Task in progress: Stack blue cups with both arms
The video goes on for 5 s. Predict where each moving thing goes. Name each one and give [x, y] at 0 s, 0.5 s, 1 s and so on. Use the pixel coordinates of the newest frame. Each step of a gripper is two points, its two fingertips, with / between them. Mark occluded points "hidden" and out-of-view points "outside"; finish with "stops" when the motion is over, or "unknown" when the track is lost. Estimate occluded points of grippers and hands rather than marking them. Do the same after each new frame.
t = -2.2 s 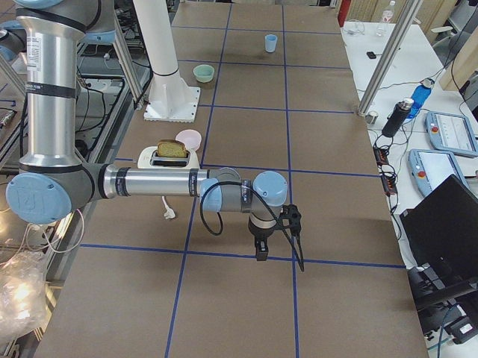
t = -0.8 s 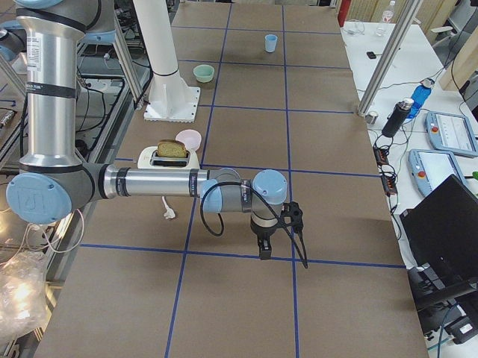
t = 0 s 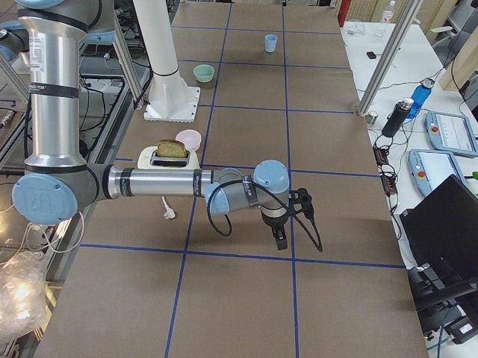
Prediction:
light blue cup: [270, 43] [270, 43] [270, 43] [271, 43] [271, 42] [270, 49] [265, 69] [260, 84] [256, 91] [251, 98] [249, 100]
robot's left gripper: [286, 3]/[281, 8] [281, 25]/[278, 31] [276, 33]/[274, 39] [272, 38]/[270, 42] [271, 41]/[270, 42] [273, 39]/[273, 40] [271, 60]/[271, 60] [258, 86]/[258, 87] [253, 94]/[253, 94] [252, 95]/[252, 96] [255, 85]/[252, 92]

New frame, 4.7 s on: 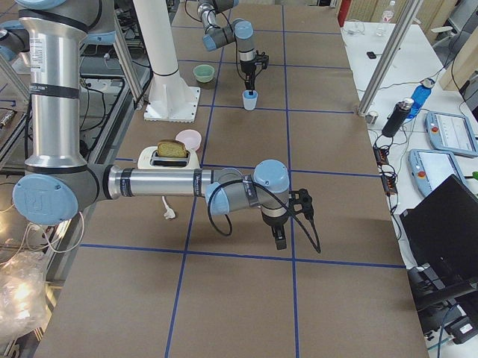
light blue cup: hidden [263, 197] [263, 197] [263, 197] [263, 197] [263, 197] [263, 195] [264, 186] [268, 163] [274, 128] [279, 97]
robot's left gripper: [252, 94]/[251, 97] [258, 77]/[255, 85] [277, 41]/[272, 48] [289, 3]/[284, 10] outside/[273, 0] outside/[268, 1] outside/[267, 1] outside/[267, 2] outside/[267, 1] outside/[266, 2] outside/[264, 2]
robot's right gripper: [274, 220]/[280, 245] [276, 217]/[281, 242] [277, 196]/[280, 220] [272, 181]/[273, 202] [266, 182]/[268, 202] [266, 188]/[268, 207] [266, 199]/[268, 212] [266, 194]/[267, 195] [273, 174]/[273, 175] [284, 125]/[283, 125] [271, 92]/[271, 93]

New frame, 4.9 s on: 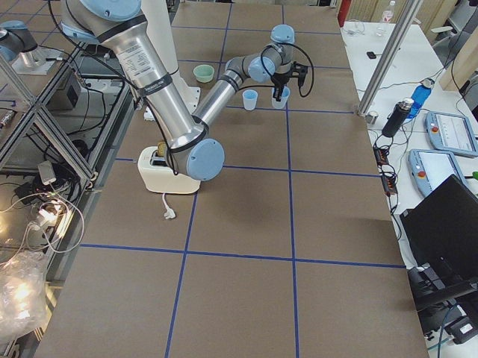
light blue cup: [280, 98] [270, 95] [260, 92] [250, 90] [250, 96] stops
robot's right gripper: [273, 94]/[273, 95] [257, 85]/[256, 86] [251, 89]/[250, 89] [248, 90]/[248, 90] [249, 89]/[247, 94] [260, 88]/[254, 98] [289, 109]/[288, 121] [301, 168]/[308, 186] [273, 221]/[276, 245] [255, 232]/[256, 257] [252, 233]/[253, 259]

